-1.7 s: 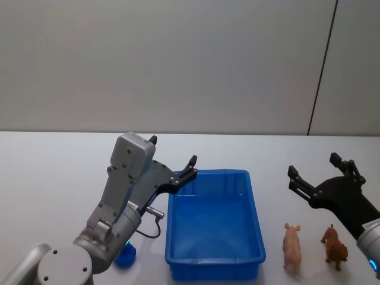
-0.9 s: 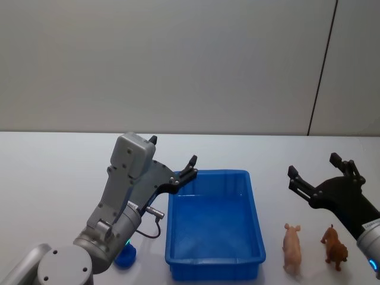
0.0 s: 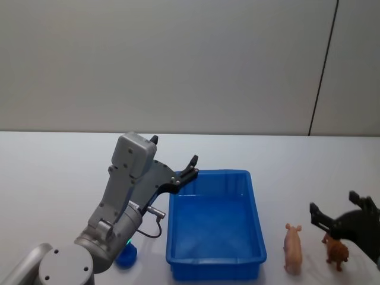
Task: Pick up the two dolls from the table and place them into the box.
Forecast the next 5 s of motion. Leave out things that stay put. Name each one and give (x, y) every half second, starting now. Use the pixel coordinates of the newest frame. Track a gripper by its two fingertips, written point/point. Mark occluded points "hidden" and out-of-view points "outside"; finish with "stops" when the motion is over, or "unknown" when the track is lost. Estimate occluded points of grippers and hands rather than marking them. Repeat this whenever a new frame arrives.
brown toy lion: (335, 248) (334, 246) (334, 245) (335, 242) (333, 227) (311, 206) (269, 196) (219, 215) (204, 224) stops
robot's right gripper: (310, 206)/(347, 194) (315, 232)/(350, 221) (314, 246)/(349, 235) (322, 248)/(343, 242) (325, 236)/(340, 231) (305, 205)/(320, 198) (260, 198)/(274, 189) (217, 211)/(235, 198) (212, 214)/(241, 193) (241, 216)/(273, 198) (266, 226)/(300, 210)

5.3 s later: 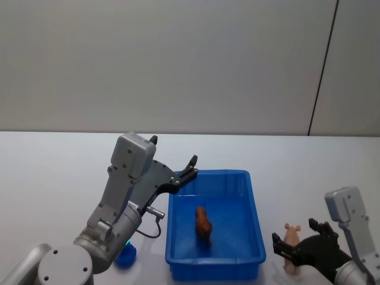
pink toy pig: (292, 249) (292, 249) (292, 249) (290, 238) (286, 215) (256, 195) (233, 207) (222, 227) stops
robot's left gripper: (153, 137)/(191, 156) (153, 137)/(191, 156) (153, 137)/(191, 156) (153, 137)/(191, 156) (153, 137)/(191, 156) (153, 137)/(191, 156) (153, 137)/(191, 156) (153, 137)/(191, 156) (153, 137)/(191, 156) (152, 138)/(190, 156) (133, 153)/(172, 169)
robot's right gripper: (273, 235)/(307, 221) (274, 254)/(307, 240) (275, 260)/(299, 250) (280, 254)/(292, 249) (280, 229)/(292, 224) (253, 203)/(264, 196) (221, 208)/(241, 193) (223, 203)/(254, 182) (255, 205)/(286, 186) (271, 209)/(303, 189) (276, 209)/(308, 190)

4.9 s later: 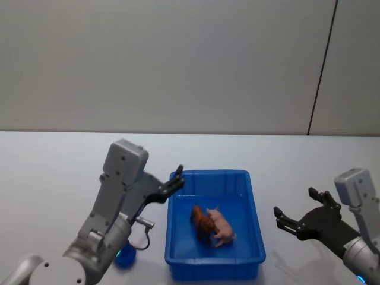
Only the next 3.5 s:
round blue toy: (125, 254) (125, 254) (125, 254) (125, 254) (126, 253) (132, 238) (141, 220) (147, 205)
robot's left gripper: (138, 148)/(177, 166) (111, 183)/(150, 196) (99, 218)/(137, 229) (101, 232)/(136, 245) (104, 240)/(137, 253) (114, 244)/(132, 252) (121, 228)/(136, 236) (154, 193)/(166, 200)

